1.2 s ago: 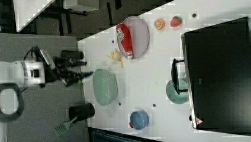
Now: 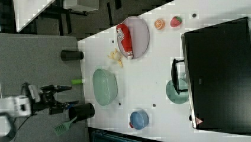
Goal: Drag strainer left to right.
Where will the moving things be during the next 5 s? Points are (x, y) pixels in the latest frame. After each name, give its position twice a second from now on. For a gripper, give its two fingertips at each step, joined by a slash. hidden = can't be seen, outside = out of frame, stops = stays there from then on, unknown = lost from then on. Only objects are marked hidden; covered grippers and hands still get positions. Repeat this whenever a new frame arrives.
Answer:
green oval strainer: (105, 87) (105, 87) (105, 87) (105, 87) (107, 87) (109, 86) (112, 85) (120, 84) (130, 84) (138, 83) (145, 83)
robot gripper: (71, 88)/(79, 102) (81, 87)/(86, 101) (91, 87)/(94, 100) (103, 85)/(105, 99) (110, 82)/(111, 97) (112, 80)/(114, 96) (115, 78)/(117, 95) (124, 76)/(126, 94) (136, 75)/(136, 94) (146, 74)/(146, 93) (155, 73)/(155, 93)

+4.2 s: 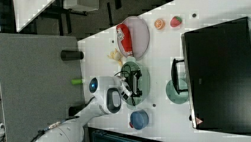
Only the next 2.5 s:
green oval strainer: (135, 84) (142, 83) (149, 83) (151, 82) stops
robot gripper: (141, 75)/(142, 93) (150, 74)/(150, 93) (159, 73)/(159, 93) (144, 74)/(145, 95) (112, 77)/(117, 96) (91, 79)/(98, 98)

